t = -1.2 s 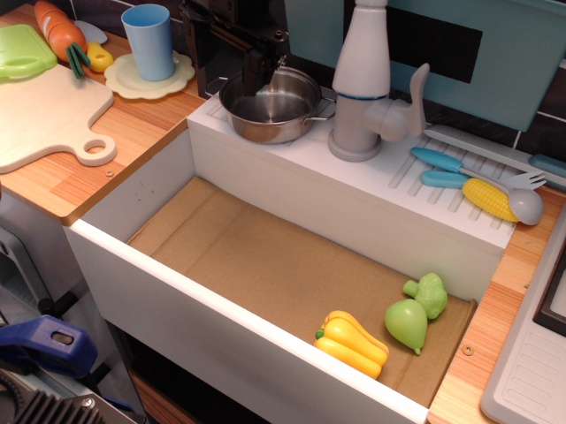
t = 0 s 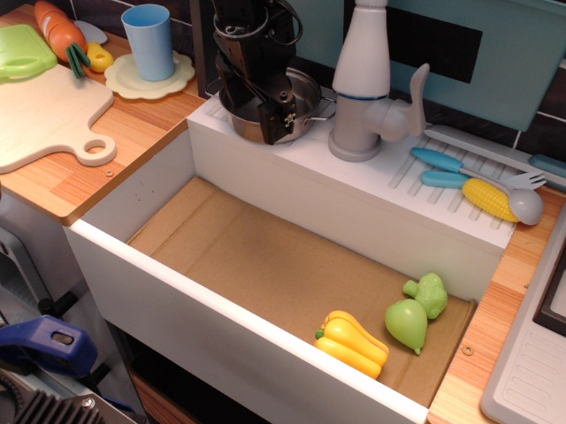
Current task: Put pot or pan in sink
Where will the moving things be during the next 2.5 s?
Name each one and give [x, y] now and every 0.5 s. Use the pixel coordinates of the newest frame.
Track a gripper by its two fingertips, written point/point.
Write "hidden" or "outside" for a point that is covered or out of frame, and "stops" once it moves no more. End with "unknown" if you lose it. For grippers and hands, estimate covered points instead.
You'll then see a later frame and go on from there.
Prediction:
steel pot: [271, 104] [271, 104] [271, 104] [251, 117] [218, 140] [192, 157]
robot gripper: [235, 110]/[270, 144] [242, 113]/[276, 152] [248, 117]/[283, 160] [246, 133]/[274, 168] [238, 156]/[256, 176] [232, 175]/[241, 183]

